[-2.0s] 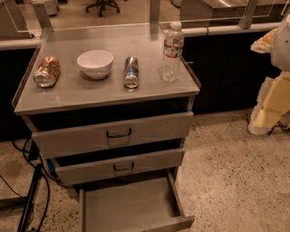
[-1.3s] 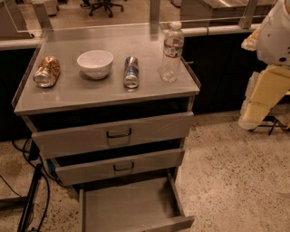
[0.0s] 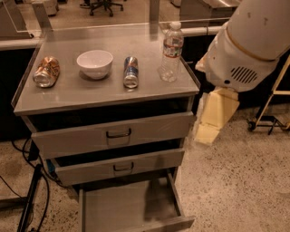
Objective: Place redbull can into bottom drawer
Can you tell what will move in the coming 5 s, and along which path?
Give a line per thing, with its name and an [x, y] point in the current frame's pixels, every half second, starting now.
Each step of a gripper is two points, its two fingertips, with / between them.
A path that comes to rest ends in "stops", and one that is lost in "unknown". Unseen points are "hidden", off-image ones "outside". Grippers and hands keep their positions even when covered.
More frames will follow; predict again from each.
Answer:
yellow-fingered robot gripper: [199, 145]/[197, 67] [186, 138]/[192, 67] [173, 131]/[187, 66] [167, 126]/[184, 65] [162, 121]/[181, 65] [146, 111]/[174, 61] [139, 100]/[172, 53] [135, 95]/[170, 51] [124, 82]/[164, 45] [123, 82]/[165, 47] [115, 79]/[163, 49]

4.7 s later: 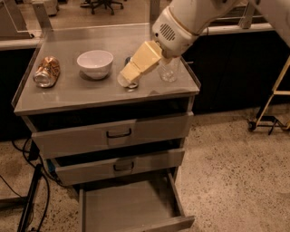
yellow-fingered robot gripper: [122, 82]/[164, 48] [111, 77]/[162, 49] [104, 71]/[158, 48] [98, 65]/[152, 46] [92, 59]/[145, 43] [91, 59]/[143, 44] [91, 59]/[142, 44] [92, 60]/[142, 46] [94, 61]/[143, 48] [95, 63]/[142, 50] [98, 65]/[143, 53]

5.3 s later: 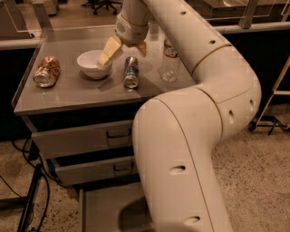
Red Bull can: [131, 72] [131, 72] [131, 72] [131, 72] [131, 72] [130, 73] [123, 77] [123, 78] [123, 78] [123, 77] [127, 72]
yellow-fingered robot gripper: [100, 67]/[145, 56] [102, 70]/[146, 59] [103, 72]/[146, 60] [103, 72]/[146, 61] [102, 74]/[144, 63] [104, 76]/[140, 66] [111, 77]/[132, 72] [115, 77]/[127, 74] [116, 77]/[126, 74] [116, 76]/[126, 73] [120, 71]/[130, 68]

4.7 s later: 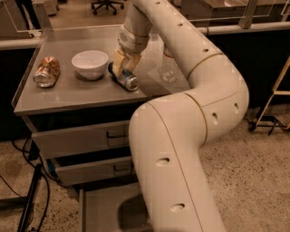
Red Bull can: [124, 76] [128, 70] [132, 65] [130, 62] [119, 60] [113, 60] [112, 64] [111, 71] [111, 80] [108, 92] [105, 104]
yellow-fingered robot gripper: [116, 75]/[127, 72] [122, 69]/[132, 66] [125, 64]/[135, 60] [123, 60]/[133, 57] [112, 59]/[122, 56] [106, 60]/[116, 57] [105, 64]/[115, 60] [104, 71]/[114, 67] [104, 80]/[114, 76] [101, 92]/[111, 88] [98, 104]/[108, 100]

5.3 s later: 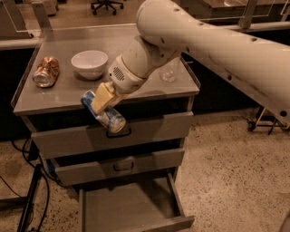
Red Bull can: [103, 112] [104, 115] [104, 130] [102, 146] [99, 155] [101, 167] [106, 185] [104, 187] [106, 191] [107, 195] [106, 198]
yellow-fingered robot gripper: [96, 111]/[106, 107] [96, 114]/[107, 110] [96, 129]/[107, 125] [95, 144]/[106, 140] [92, 153]/[103, 149] [94, 164]/[106, 161] [100, 182]/[111, 180] [99, 183]/[110, 182] [100, 187]/[111, 187] [101, 191]/[113, 191] [101, 193]/[113, 194]

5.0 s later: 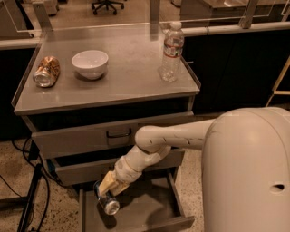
Red Bull can: [106, 198] [110, 200] [111, 201] [124, 204] [129, 205] [131, 204] stops
yellow-fingered robot gripper: [101, 193]/[113, 194] [104, 196]/[116, 197] [105, 197]/[117, 198] [119, 198]/[131, 202] [125, 198]/[136, 204] [128, 198]/[138, 204] [132, 199]/[141, 206] [132, 199]/[141, 206] [132, 199]/[140, 207] stops

